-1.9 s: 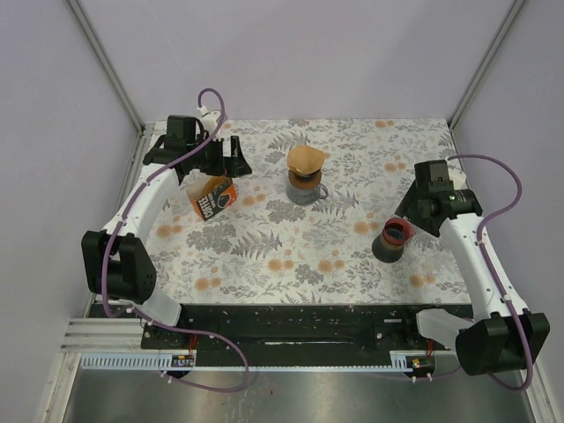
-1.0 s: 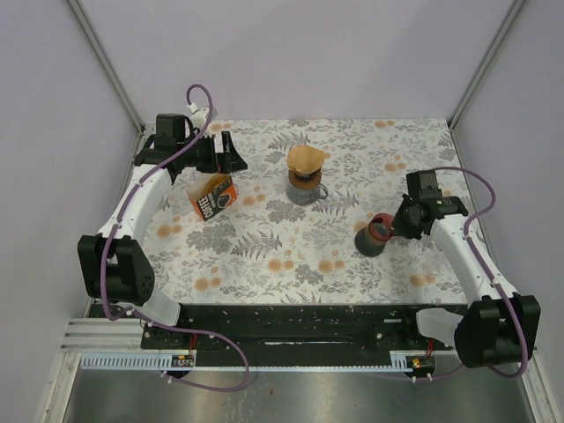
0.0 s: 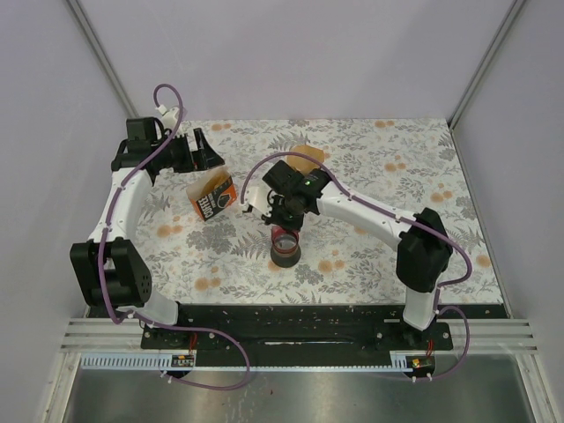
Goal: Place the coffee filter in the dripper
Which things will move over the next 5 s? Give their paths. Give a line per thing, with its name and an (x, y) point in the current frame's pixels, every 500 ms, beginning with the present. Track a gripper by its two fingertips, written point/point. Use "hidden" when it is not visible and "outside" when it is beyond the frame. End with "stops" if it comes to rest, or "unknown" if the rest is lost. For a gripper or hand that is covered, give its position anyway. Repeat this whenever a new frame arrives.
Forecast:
clear plastic dripper: hidden hidden (432, 259) (432, 259) (432, 259) (426, 256) (417, 229) (413, 206) (384, 190) (304, 190) (282, 216)
robot's left gripper: (203, 163)/(223, 161) (203, 164)/(224, 161) (205, 163)/(225, 160) (211, 165)/(228, 161) (211, 165)/(228, 161) (210, 167)/(226, 162) (209, 167)/(225, 162) (208, 167)/(224, 162) (208, 167)/(224, 162) (190, 165)/(208, 159) (181, 163)/(201, 159)
robot's right gripper: (286, 228)/(286, 228) (276, 227)/(285, 200) (407, 168)/(438, 181) (460, 221)/(472, 251) (438, 245)/(444, 272) (430, 257)/(433, 270) (428, 244)/(433, 252) (421, 228)/(428, 236) (413, 193)/(421, 200) (323, 193)/(332, 193) (300, 213)/(309, 210)

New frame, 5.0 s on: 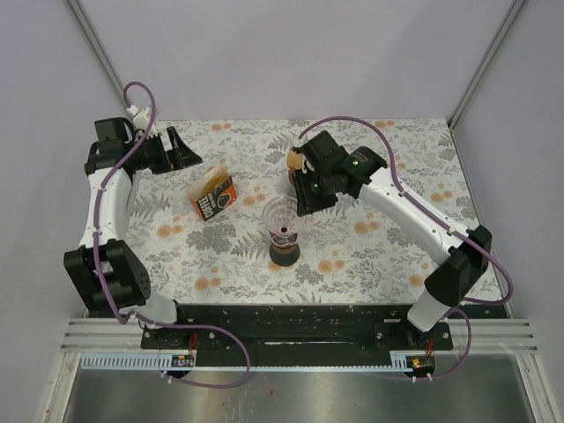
orange and black coffee filter box: (212, 195) (212, 195) (212, 195) (212, 195) (212, 195) (210, 190) (211, 176) (216, 175) (219, 175) stops
brown paper coffee filter: (212, 189) (212, 189) (212, 189) (212, 189) (212, 189) (211, 183) (214, 171) (220, 169) (224, 170) stops
robot's left gripper: (181, 163)/(201, 159) (179, 162)/(199, 158) (179, 164)/(199, 160) (174, 166)/(197, 164) (188, 175)/(204, 182) (197, 186)/(197, 186) (198, 169)/(198, 169) (204, 173)/(204, 173) (207, 174)/(207, 174) (211, 176)/(211, 176) (213, 176)/(213, 176)
robot's right gripper: (300, 213)/(309, 211) (297, 214)/(306, 211) (294, 216)/(303, 212) (283, 215)/(303, 207) (283, 200)/(304, 190) (276, 180)/(297, 170) (238, 138)/(250, 136) (228, 157)/(234, 157) (228, 157)/(238, 157) (228, 159)/(239, 160) (236, 158)/(236, 158)

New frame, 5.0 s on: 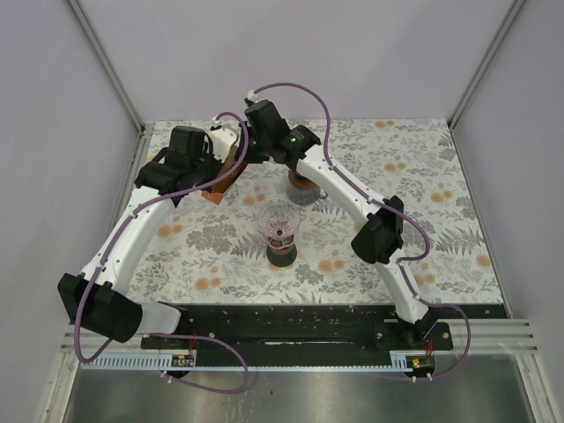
orange and black coffee filter box: (222, 176) (219, 182) (214, 188) (224, 196) (232, 200) (233, 202) (234, 204) (234, 204) (232, 204) (231, 201) (231, 198)
brown paper coffee filter: (227, 170) (226, 177) (229, 178) (229, 180) (233, 191) (231, 188) (228, 183) (231, 191) (230, 175) (242, 161) (258, 163)
robot's left gripper: (213, 176)/(213, 176) (211, 180)/(211, 180) (205, 182)/(205, 182) (215, 189)/(215, 189) (219, 194)/(219, 194) (219, 197)/(219, 197) (219, 198)/(219, 198) (219, 197)/(219, 197) (218, 200)/(218, 200) (217, 195)/(217, 195) (209, 189)/(223, 195)
robot's right gripper: (236, 158)/(236, 158) (238, 164)/(238, 164) (239, 155)/(239, 155) (235, 153)/(235, 153) (238, 169)/(238, 169) (234, 167)/(234, 167) (234, 155)/(234, 155) (233, 171)/(233, 171) (236, 151)/(236, 151) (253, 137)/(253, 137) (267, 137)/(267, 137)

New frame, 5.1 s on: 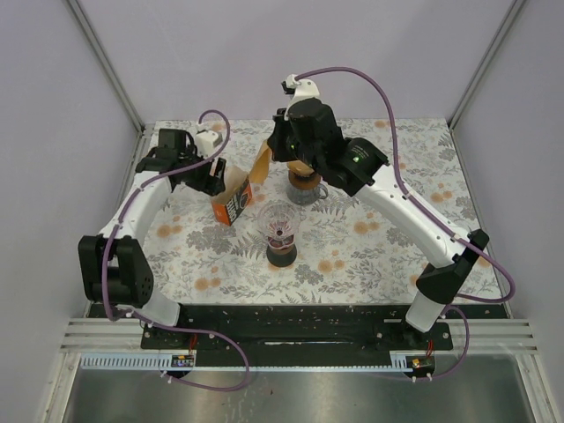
brown paper coffee filter: (261, 164) (266, 161) (267, 161) (266, 162) (262, 152) (268, 156) (274, 158) (279, 182) (282, 202) (284, 213) (279, 212)
robot's left gripper: (206, 180)/(224, 188) (230, 139)/(252, 163) (251, 156)/(262, 169) (260, 166)/(260, 166) (258, 160)/(258, 160) (262, 163)/(262, 163) (256, 166)/(256, 166) (249, 179)/(264, 190) (256, 191)/(269, 203) (256, 194)/(270, 203) (255, 188)/(272, 200)
robot's right gripper: (270, 140)/(270, 140) (277, 138)/(277, 138) (276, 140)/(276, 140) (265, 146)/(280, 144) (263, 157)/(281, 153) (277, 150)/(278, 150) (293, 145)/(293, 145) (293, 178)/(293, 178) (289, 205)/(289, 205) (294, 210)/(294, 210) (289, 209)/(289, 209)

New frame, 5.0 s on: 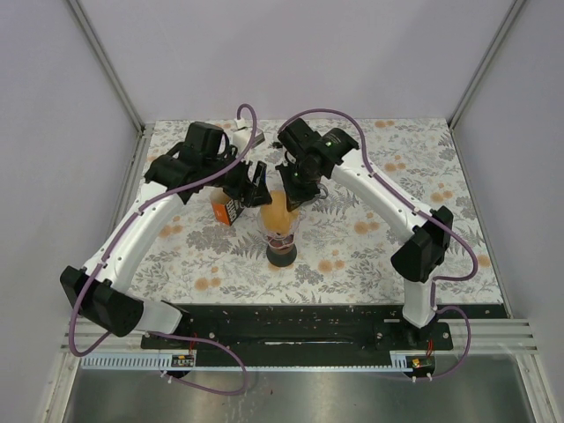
robot's left gripper: (255, 188)/(272, 200) (257, 196)/(263, 200) (261, 200)/(263, 201) (264, 202)/(266, 204) (262, 196)/(270, 203) (240, 185)/(255, 194) (239, 207)/(254, 214) (249, 208)/(260, 209) (252, 210)/(261, 209) stops
robot's right gripper: (289, 209)/(289, 209) (288, 208)/(288, 208) (281, 201)/(293, 197) (287, 194)/(287, 194) (280, 214)/(280, 214) (282, 221)/(282, 221) (282, 225)/(282, 225) (281, 226)/(281, 226) (278, 225)/(278, 225) (277, 224)/(277, 224) (275, 217)/(275, 217)

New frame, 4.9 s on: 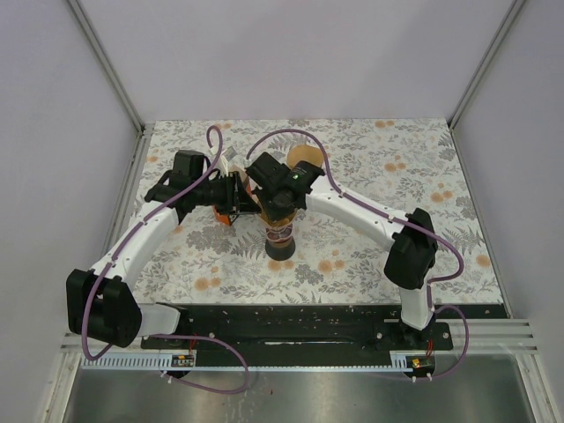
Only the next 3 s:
robot's left gripper: (256, 211)/(261, 210) (255, 212)/(261, 211) (255, 211)/(261, 210) (253, 204)/(262, 204) (225, 172)/(238, 175) (159, 172)/(186, 171) (156, 195)/(183, 190)
robot's right gripper: (275, 218)/(275, 218) (277, 205)/(277, 205) (284, 220)/(284, 220) (281, 202)/(281, 202) (313, 157)/(316, 156) (399, 157)/(430, 166) (398, 182)/(426, 193)

